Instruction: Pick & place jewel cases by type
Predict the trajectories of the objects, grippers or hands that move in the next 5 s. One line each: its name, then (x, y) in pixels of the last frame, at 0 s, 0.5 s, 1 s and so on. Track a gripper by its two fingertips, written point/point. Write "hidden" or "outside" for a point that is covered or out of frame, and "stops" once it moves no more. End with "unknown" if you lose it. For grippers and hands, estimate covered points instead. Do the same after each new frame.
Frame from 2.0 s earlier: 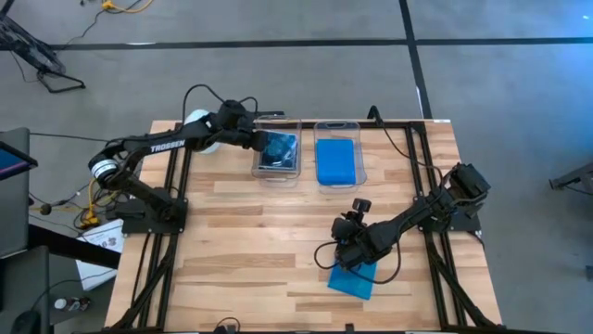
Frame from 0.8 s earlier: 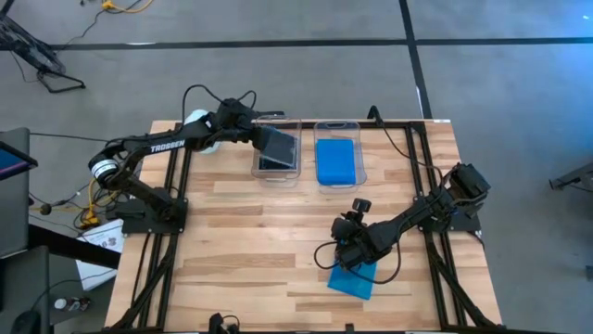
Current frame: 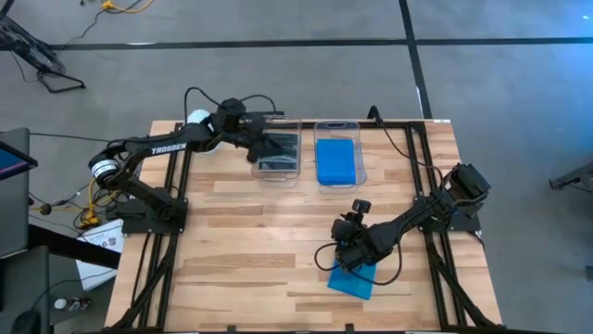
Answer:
blue disc case: (354, 267) (354, 267) (354, 267) (354, 267) (354, 267) (354, 267) (354, 267) (352, 266) (351, 265) (337, 257) (331, 251)
robot's left gripper: (283, 146)/(284, 151) (288, 204)/(280, 210) (272, 260)/(260, 265) (275, 281)/(264, 288) (296, 279)/(290, 288) (310, 264)/(305, 273) (320, 255)/(317, 265) (319, 250)/(317, 260) (318, 247)/(316, 257) (312, 245)/(311, 254) (309, 250)/(308, 259)
robot's right gripper: (339, 219)/(341, 215) (339, 219)/(341, 216) (338, 220)/(340, 216) (337, 224)/(339, 220) (337, 241)/(338, 237) (357, 262)/(359, 258) (372, 286)/(373, 282) (378, 282)/(380, 278) (369, 275)/(371, 271) (353, 260)/(354, 256) (347, 252)/(348, 248)

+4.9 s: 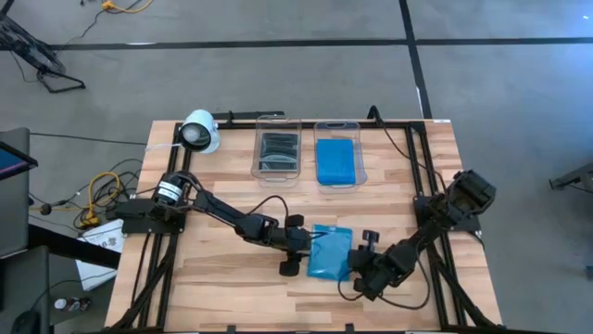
blue disc case: (330, 252) (335, 247) (335, 247) (335, 247) (332, 248) (330, 250) (329, 249) (325, 246) (329, 246) (346, 248) (346, 248)
robot's right gripper: (347, 253)/(348, 249) (360, 242)/(362, 238) (357, 242)/(359, 239) (354, 247)/(362, 241) (344, 253)/(352, 246) (342, 256)/(348, 249) (343, 256)/(348, 248) (337, 253)/(339, 244) (333, 250)/(334, 240) (343, 244)/(347, 237) (360, 252)/(361, 244)

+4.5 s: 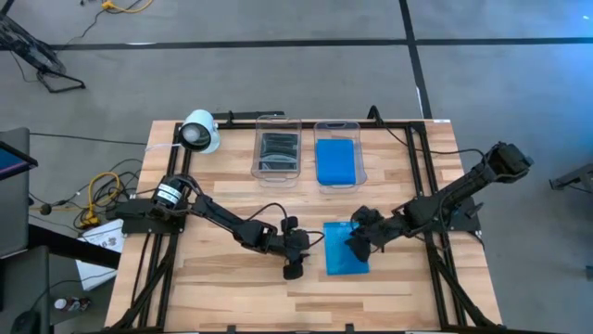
blue disc case: (346, 248) (346, 248) (346, 248) (344, 248) (334, 251) (329, 256) (331, 261) (334, 260) (329, 255) (324, 251) (324, 251)
robot's left gripper: (306, 244)/(307, 253) (312, 250)/(313, 259) (314, 246)/(315, 254) (315, 231)/(318, 239) (314, 219)/(317, 227) (313, 232)/(314, 241) (313, 263)/(312, 273) (313, 264)/(312, 273) (309, 244)/(309, 254) (304, 248)/(304, 258) (295, 251)/(296, 261)
robot's right gripper: (343, 244)/(347, 237) (360, 252)/(361, 244) (377, 251)/(379, 244) (368, 252)/(370, 246) (351, 275)/(352, 269) (355, 274)/(355, 267) (356, 236)/(359, 229) (352, 237)/(354, 231) (357, 252)/(360, 245) (357, 255)/(359, 249) (353, 256)/(356, 250)

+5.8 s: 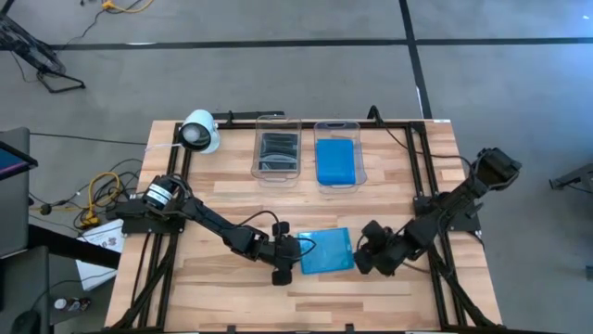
blue disc case: (325, 250) (325, 250) (325, 249) (325, 248) (324, 247) (323, 246) (322, 246) (322, 245) (323, 242) (327, 227) (334, 205)
robot's left gripper: (297, 247)/(298, 257) (298, 246)/(298, 255) (296, 246)/(297, 256) (295, 247)/(296, 256) (296, 246)/(296, 255) (296, 246)/(297, 255) (296, 246)/(297, 255) (296, 245)/(297, 254) (295, 244)/(296, 254) (277, 229)/(279, 238) (276, 230)/(277, 238)
robot's right gripper: (354, 256)/(362, 248) (350, 248)/(358, 243) (341, 248)/(349, 243) (341, 251)/(347, 245) (340, 247)/(344, 241) (339, 244)/(340, 242) (339, 245)/(340, 243) (339, 243)/(340, 242) (340, 242)/(341, 240) (344, 242)/(345, 240) (345, 236)/(346, 234)

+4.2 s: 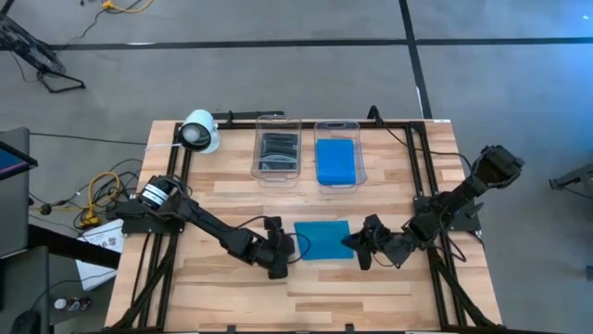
blue disc case: (323, 240) (330, 218) (336, 196) (342, 168) (340, 151) (338, 150) (337, 155) (336, 159) stops
robot's left gripper: (288, 238)/(289, 247) (275, 229)/(277, 237) stops
robot's right gripper: (341, 242)/(342, 240) (345, 241)/(346, 238) (348, 226)/(349, 223) (358, 184)/(360, 181) (357, 168)/(360, 165) (354, 159)/(356, 157) (351, 155)/(353, 152) (348, 154)/(349, 151) (348, 152)/(348, 149) stops

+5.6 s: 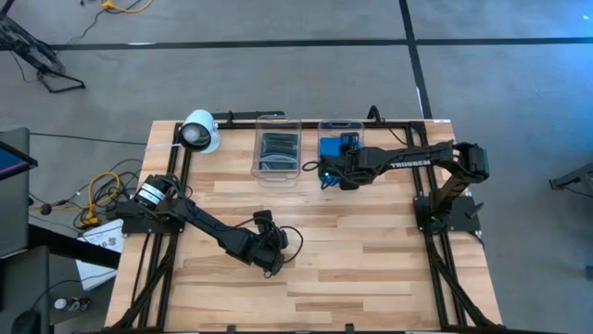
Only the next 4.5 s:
robot's left gripper: (277, 229)/(279, 238) (277, 229)/(279, 238) (277, 228)/(279, 237) (294, 228)/(295, 237) (336, 217)/(336, 228) (342, 202)/(339, 215) (311, 198)/(308, 212) (266, 184)/(266, 197) (241, 180)/(241, 192) (235, 184)/(235, 195)
robot's right gripper: (344, 159)/(344, 150) (340, 164)/(340, 151) (339, 170)/(340, 158) (344, 172)/(347, 158) (358, 179)/(361, 165) (370, 187)/(371, 172) (374, 192)/(375, 178) (366, 202)/(366, 188) stops

